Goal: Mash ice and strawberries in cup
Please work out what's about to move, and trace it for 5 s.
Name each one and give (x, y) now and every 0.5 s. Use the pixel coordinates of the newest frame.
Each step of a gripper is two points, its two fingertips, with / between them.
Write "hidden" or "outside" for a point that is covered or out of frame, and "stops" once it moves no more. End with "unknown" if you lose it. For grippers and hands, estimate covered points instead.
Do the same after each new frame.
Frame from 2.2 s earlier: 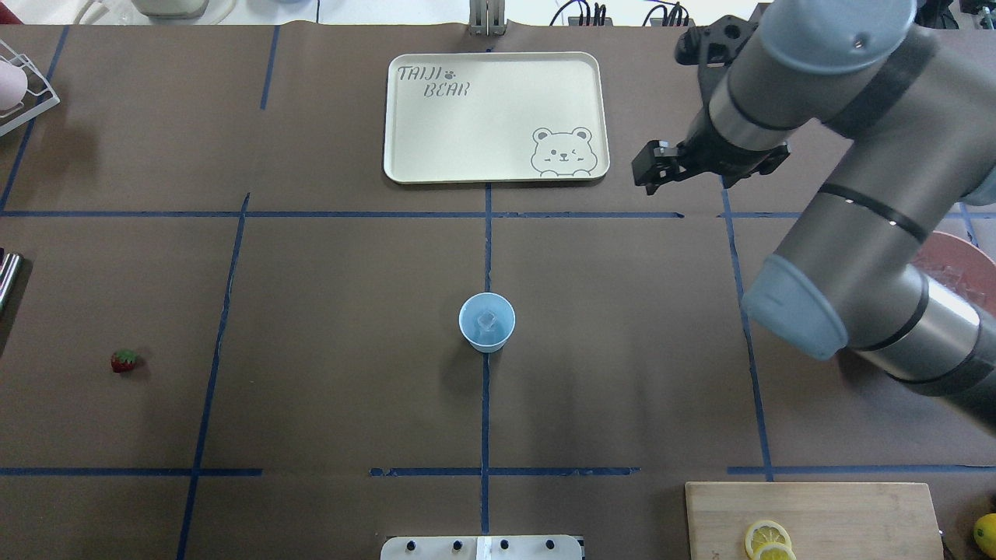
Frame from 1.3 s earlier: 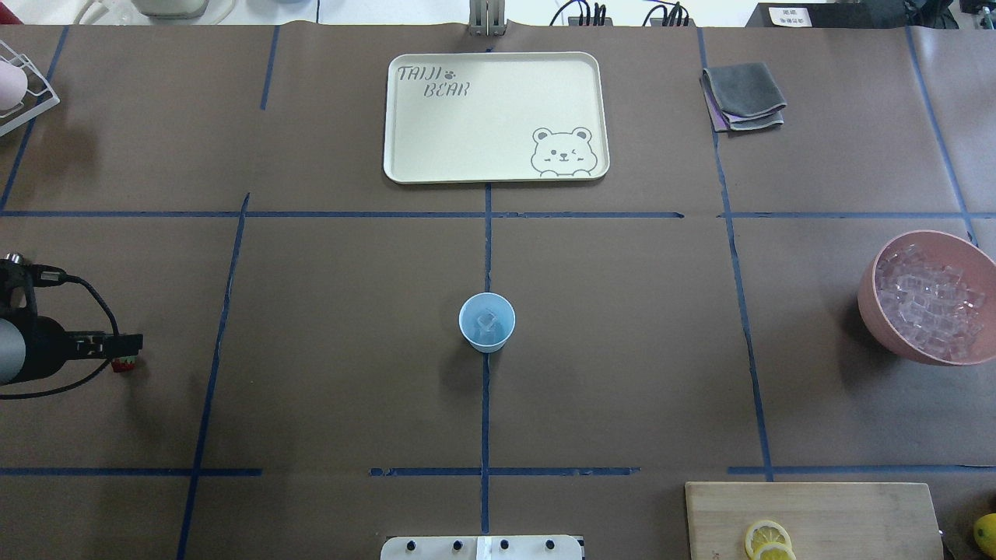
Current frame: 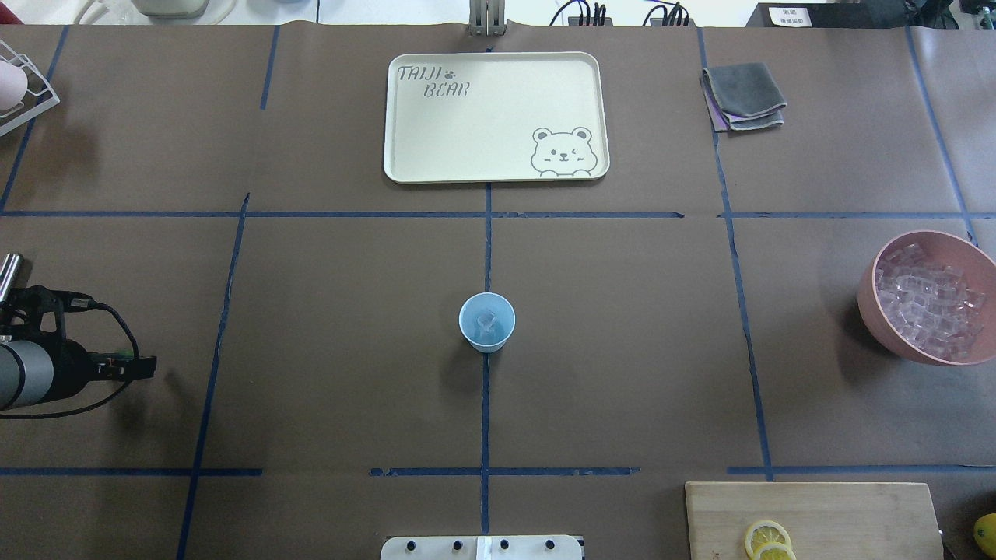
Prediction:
red strawberry: (124, 361) (124, 361) (119, 360) (114, 359) hidden (366, 296) hidden hidden hidden hidden hidden
robot's left gripper: (99, 360)/(154, 364) (104, 361)/(152, 365) (115, 362)/(140, 364) (113, 360)/(133, 361) (168, 328)/(191, 328) (323, 297)/(348, 294) (444, 302)/(468, 297) (480, 307)/(502, 302) (480, 314)/(502, 309) (478, 315)/(502, 311) (466, 318)/(512, 309)

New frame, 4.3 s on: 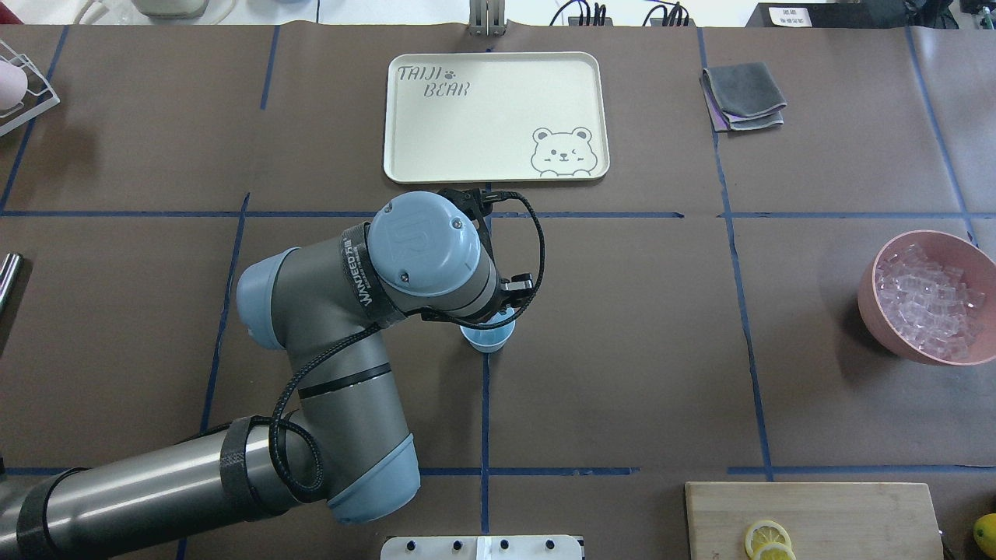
robot's left gripper: (479, 314)/(501, 310) (467, 318)/(511, 309) (457, 318)/(520, 305) (402, 301)/(466, 296) (264, 263)/(334, 266) (125, 255)/(195, 260) (9, 280)/(74, 288) outside/(26, 312) outside/(32, 308) outside/(34, 286) outside/(32, 277)

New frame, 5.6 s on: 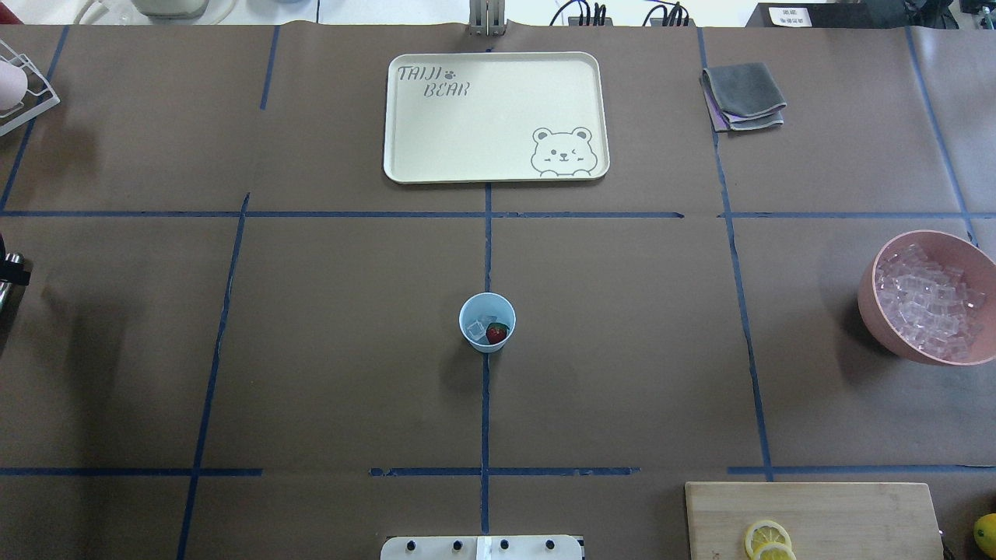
steel muddler with black tip: (3, 292) (3, 292) (3, 292) (3, 292) (3, 292) (3, 292) (3, 292) (5, 280) (11, 242) (34, 151) (114, 85)
robot's left gripper: outside/(27, 282) outside/(26, 282) outside/(29, 280) outside/(32, 280) outside/(33, 282) outside/(30, 283) (2, 284)/(19, 284) (14, 271)/(31, 271) (27, 186)/(44, 188) (37, 48)/(57, 53) outside/(114, 2)

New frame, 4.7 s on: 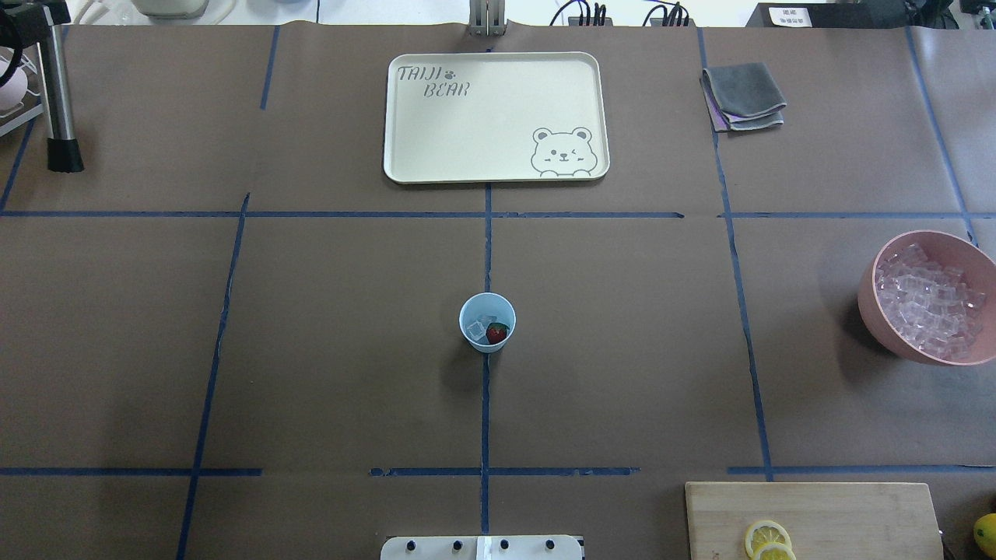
steel muddler with black tip: (56, 82) (169, 90) (287, 102) (384, 139) (440, 199) (469, 236) (478, 247) (483, 257) (484, 264) (485, 269) (485, 275)
robot's left gripper: (50, 7)/(72, 12) (159, 11)/(181, 17) (314, 37)/(333, 46) (384, 94)/(401, 104) (437, 155)/(452, 164) (466, 197)/(481, 206) (477, 212)/(492, 222) (480, 214)/(495, 225) (481, 222)/(496, 233) (482, 234)/(498, 245) (484, 238)/(500, 249)

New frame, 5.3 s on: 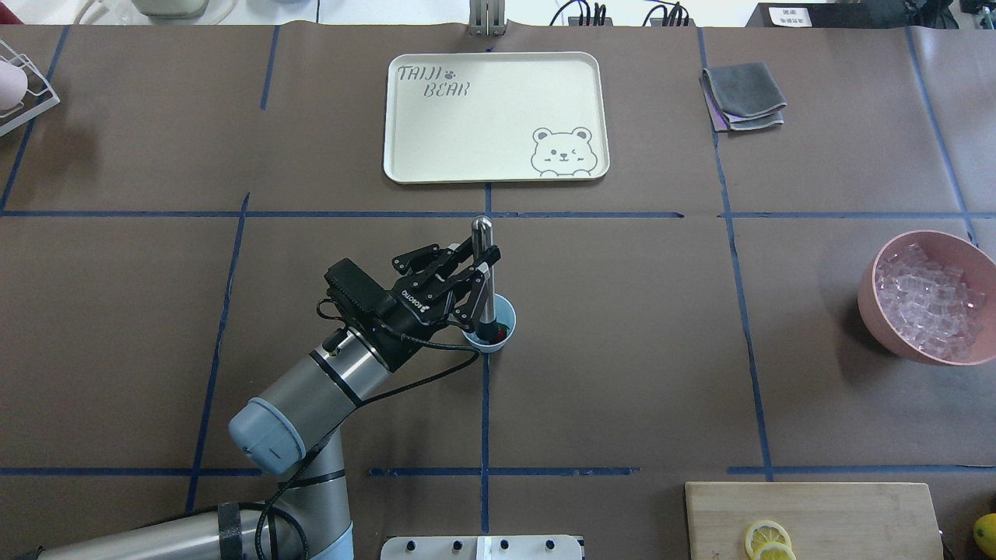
steel muddler with black tip: (486, 278) (485, 274) (483, 247) (462, 214) (348, 154) (220, 163) (138, 199) (73, 240) (21, 278) (3, 270) hidden
robot's left gripper: (484, 240)/(499, 250) (484, 239)/(499, 249) (480, 205)/(495, 216) (445, 147)/(461, 159) (342, 95)/(355, 102) (223, 108)/(235, 108) (121, 161)/(133, 157) (70, 204)/(84, 198) (31, 239)/(47, 236) outside/(16, 254) outside

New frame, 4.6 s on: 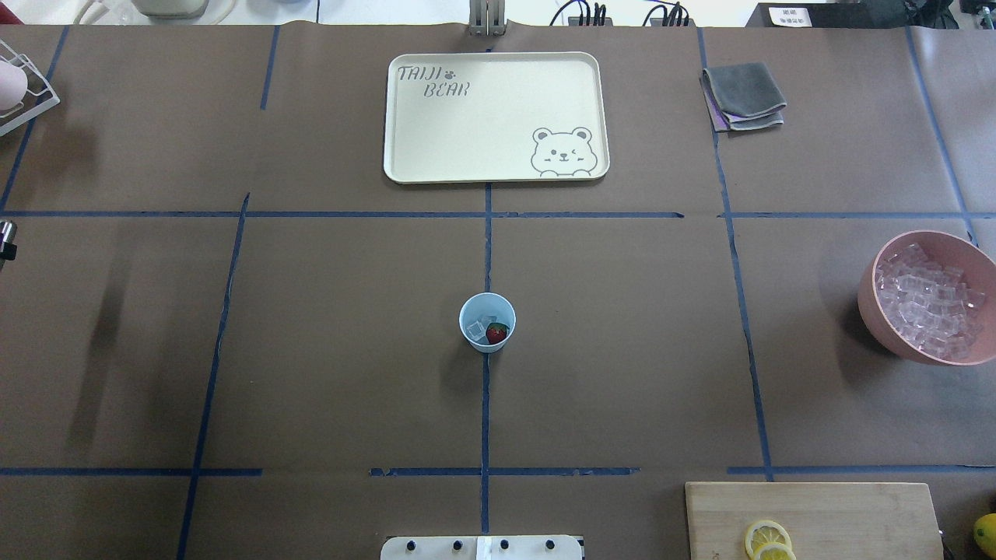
steel muddler with black tip: (0, 268) hidden hidden hidden hidden (0, 297) stops
robot's left gripper: outside/(11, 257) outside outside outside/(9, 295) outside/(12, 294) outside/(11, 294) outside/(20, 290) outside outside outside outside

